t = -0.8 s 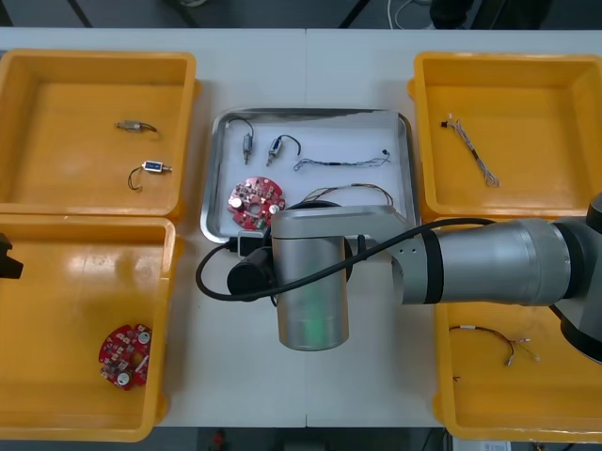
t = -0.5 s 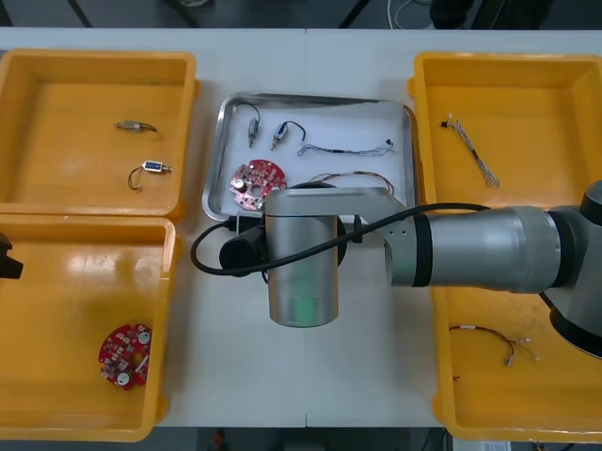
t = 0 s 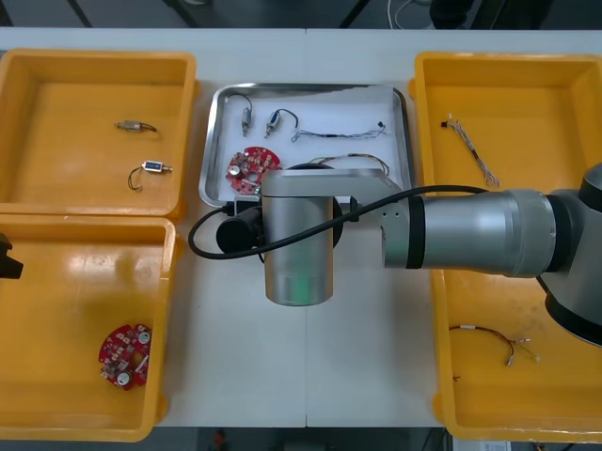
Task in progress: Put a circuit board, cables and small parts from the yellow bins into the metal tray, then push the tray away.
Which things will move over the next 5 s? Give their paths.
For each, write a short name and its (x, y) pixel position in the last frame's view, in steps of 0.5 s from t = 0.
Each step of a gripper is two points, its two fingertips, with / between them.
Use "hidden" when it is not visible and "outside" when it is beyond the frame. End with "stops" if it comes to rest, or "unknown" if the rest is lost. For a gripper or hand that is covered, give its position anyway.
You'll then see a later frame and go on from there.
metal tray: (307, 148) (298, 125) (299, 106) (298, 94) stops
robot's right gripper: (310, 208)/(310, 201) (300, 181)/(300, 174) (302, 160)/(302, 154) (298, 148)/(298, 142) (295, 148)/(296, 137) (278, 160)/(279, 130) (289, 184)/(296, 153) (333, 215)/(348, 183) (396, 218)/(419, 188) (469, 226)/(502, 206) (544, 257)/(583, 250)

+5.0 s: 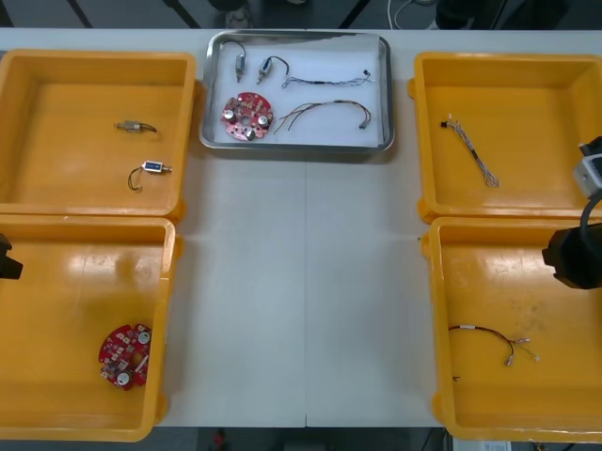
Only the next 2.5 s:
robot's right gripper: (544, 257)/(583, 250) (575, 280)/outside (558, 282)/(597, 284) (551, 283)/(589, 286) stops

